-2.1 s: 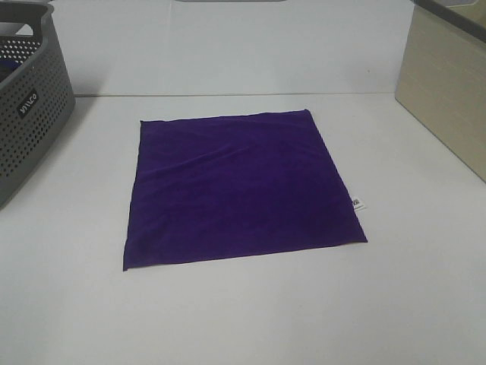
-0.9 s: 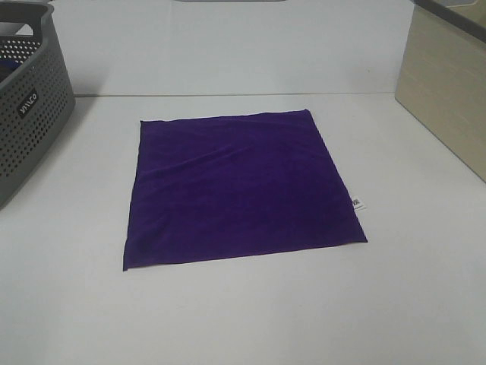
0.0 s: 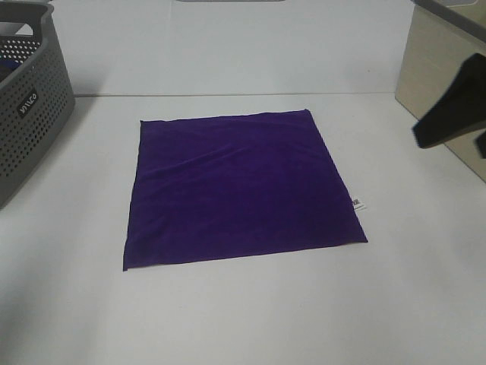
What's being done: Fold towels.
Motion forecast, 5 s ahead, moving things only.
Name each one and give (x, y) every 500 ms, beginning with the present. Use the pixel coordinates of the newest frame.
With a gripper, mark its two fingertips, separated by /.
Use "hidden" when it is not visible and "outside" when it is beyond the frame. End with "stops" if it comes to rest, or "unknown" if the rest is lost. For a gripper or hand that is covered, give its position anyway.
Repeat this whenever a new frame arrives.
purple towel: (238, 189) (238, 189) (238, 189) (238, 189) (238, 189) (238, 189) (239, 189) (242, 189) (246, 187) (247, 172) (236, 144)
left gripper: outside (106, 216)/(37, 233) (137, 233)/(73, 257) (152, 231)/(91, 255) (167, 228)/(109, 254) (179, 226)/(124, 252) (184, 223)/(129, 251) (190, 226)/(154, 243) (193, 231)/(186, 232) (187, 198)/(181, 200) (173, 130)/(167, 133)
right gripper: (418, 142)/(481, 155) (391, 138)/(423, 170) (396, 159)/(430, 184) (386, 175)/(422, 201) (377, 190)/(414, 218) (360, 204)/(399, 231) (330, 212)/(369, 226) (322, 222)/(346, 227) (321, 224)/(327, 227) (327, 177)/(332, 180) (307, 108)/(311, 111)

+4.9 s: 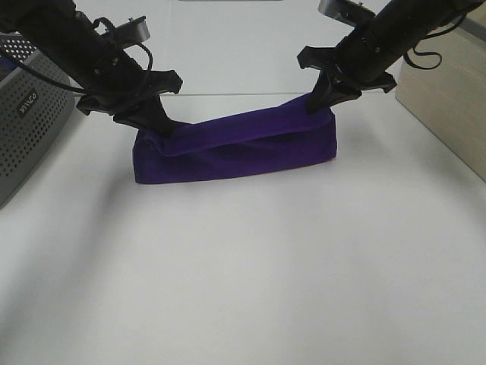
purple towel: (237, 144) (232, 139) (233, 146) (233, 147) (233, 147) (240, 147) (230, 143) (222, 135) (249, 141) (259, 144) (260, 144)
left gripper: (172, 132)/(167, 135) (175, 117)/(170, 120) (191, 122)/(151, 125) (160, 143)/(110, 147) (165, 151)/(118, 164) (200, 147)/(164, 154) (175, 139)/(170, 141) (190, 105)/(185, 108) (262, 116)/(251, 119) (311, 110)/(273, 115) (213, 42)/(169, 41)
right gripper: (308, 108)/(313, 111) (298, 107)/(302, 109) (293, 116)/(327, 118) (307, 95)/(353, 94) (318, 63)/(368, 63) (321, 42)/(373, 44) (330, 26)/(384, 31) (352, 20)/(410, 29) (373, 4)/(434, 14) (377, 0)/(437, 9) (391, 5)/(455, 8)

